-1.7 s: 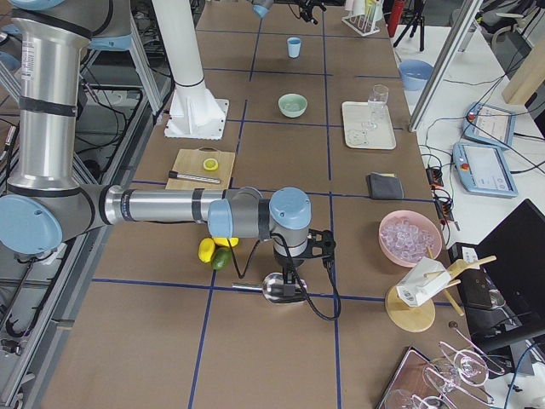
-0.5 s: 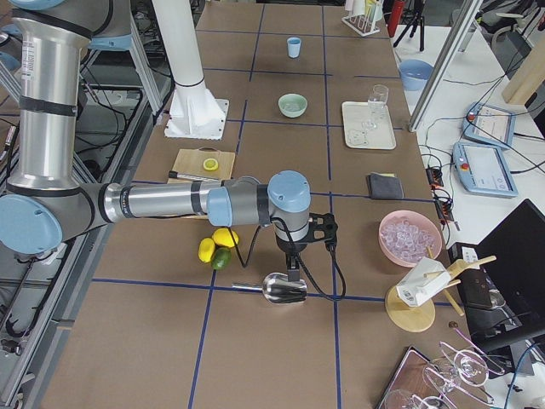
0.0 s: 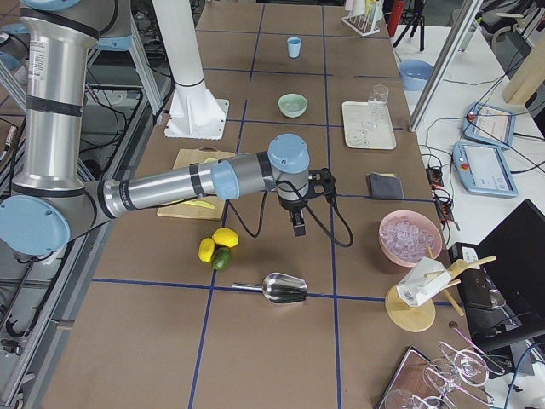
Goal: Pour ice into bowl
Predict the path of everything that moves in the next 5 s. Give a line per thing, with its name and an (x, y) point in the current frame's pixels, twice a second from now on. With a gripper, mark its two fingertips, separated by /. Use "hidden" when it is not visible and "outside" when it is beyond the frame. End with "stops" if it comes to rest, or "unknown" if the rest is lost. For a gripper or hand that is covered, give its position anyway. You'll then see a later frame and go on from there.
light green bowl: (293, 106) (293, 106) (293, 106) (293, 106) (293, 106) (293, 106) (294, 105) (295, 104) (296, 110) (298, 120) (295, 148)
robot's right gripper: (293, 203)/(299, 230) (294, 162)/(302, 185) (292, 125)/(295, 146) (286, 107)/(288, 124) (287, 100)/(288, 114) (291, 103)/(291, 114) (292, 109)/(292, 118) (294, 114)/(294, 115) (297, 107)/(297, 108) (301, 121)/(301, 121) (298, 164)/(298, 165)

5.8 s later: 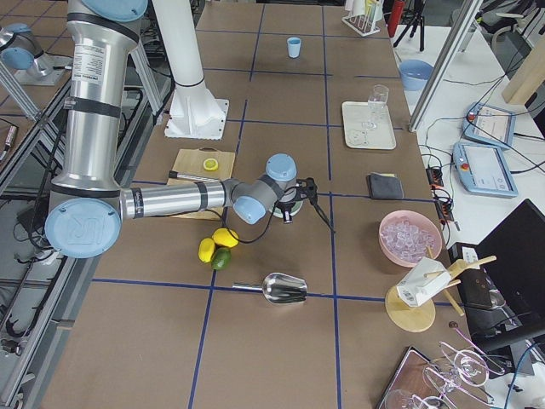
robot's right gripper: (286, 215)/(287, 216) (287, 230)/(287, 231) (294, 221)/(296, 235) (297, 227)/(301, 252) (300, 264)/(305, 292) (290, 280)/(295, 311) (287, 276)/(289, 308) (282, 270)/(282, 302) stops

